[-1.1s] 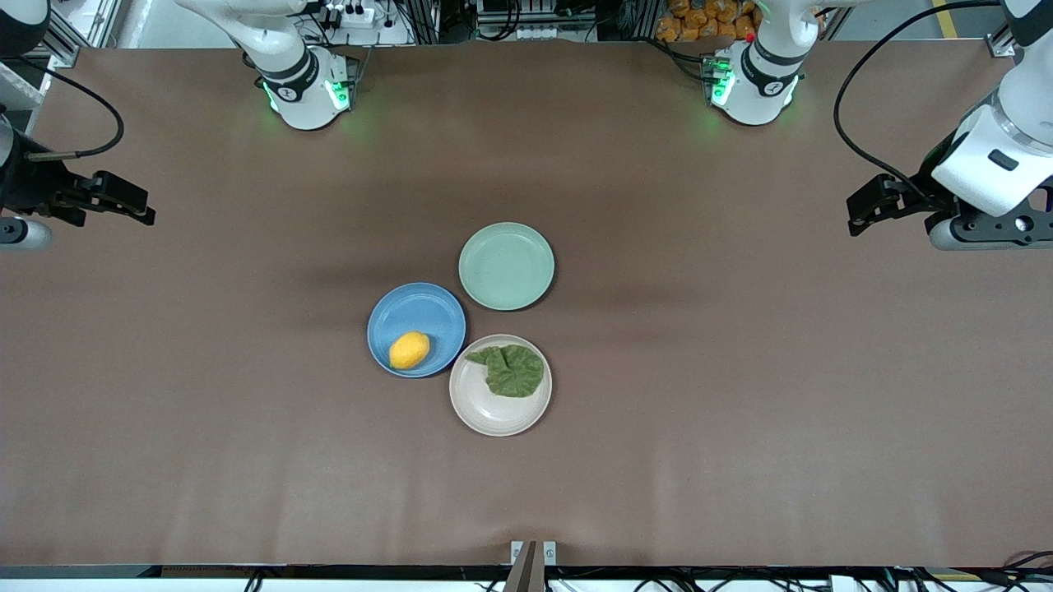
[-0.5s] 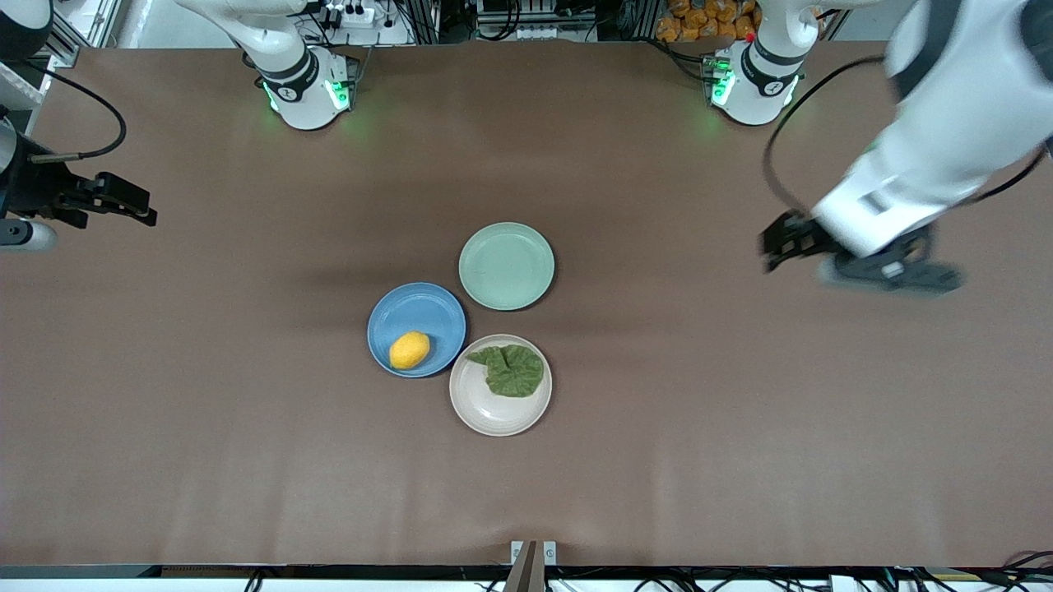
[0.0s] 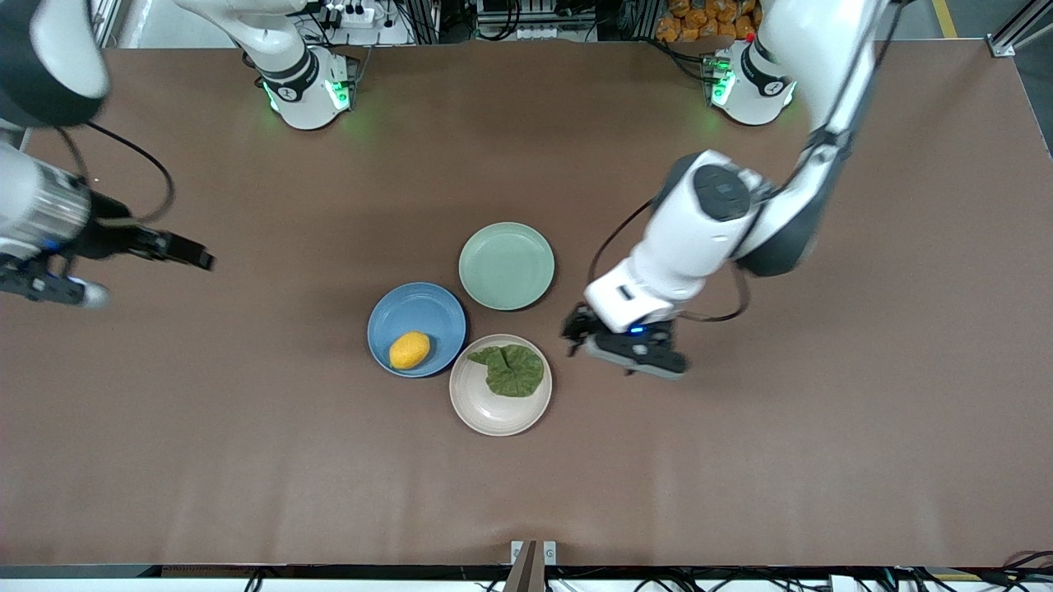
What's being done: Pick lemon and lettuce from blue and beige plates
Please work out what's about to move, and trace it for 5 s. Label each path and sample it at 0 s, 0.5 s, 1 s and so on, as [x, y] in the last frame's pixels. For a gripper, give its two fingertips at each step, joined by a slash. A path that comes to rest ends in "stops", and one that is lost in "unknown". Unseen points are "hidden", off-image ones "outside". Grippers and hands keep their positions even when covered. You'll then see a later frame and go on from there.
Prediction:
yellow lemon: [410, 350] [410, 350] [410, 350] [410, 349] [401, 347] [354, 337] [295, 327] [264, 327] stops
green lettuce leaf: [510, 370] [510, 370] [510, 370] [509, 371] [508, 373] [514, 379] [560, 379] [641, 366] hidden hidden [729, 365]
robot's left gripper: [575, 353]/[629, 370] [493, 358]/[536, 378] [482, 358]/[522, 379] [488, 361]/[526, 382] [492, 365]/[520, 380] [505, 376]/[508, 378] [534, 385]/[536, 386] [628, 361]/[631, 361] [731, 355]/[733, 355] [730, 359]/[741, 359] [748, 370]/[797, 367]
robot's right gripper: [157, 254]/[209, 262] [298, 307]/[336, 335] [379, 336]/[407, 368] [395, 329]/[423, 360] [399, 338]/[418, 358] [335, 322]/[359, 339] [272, 316]/[299, 323] [246, 323]/[274, 324] [249, 322]/[276, 321] [214, 314]/[260, 312] [121, 284]/[181, 281]

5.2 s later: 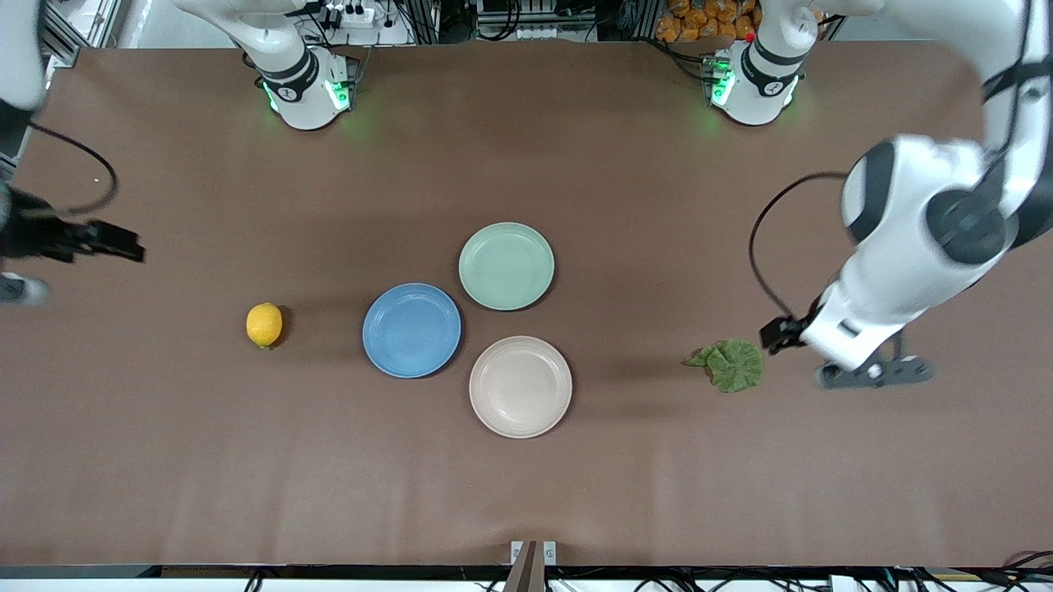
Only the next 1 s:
robot's left gripper: [771, 352]/[830, 348] [849, 286]/[916, 278] [880, 264]/[949, 256]
robot's right gripper: [79, 257]/[142, 256] [54, 218]/[119, 217] [76, 222]/[141, 219]

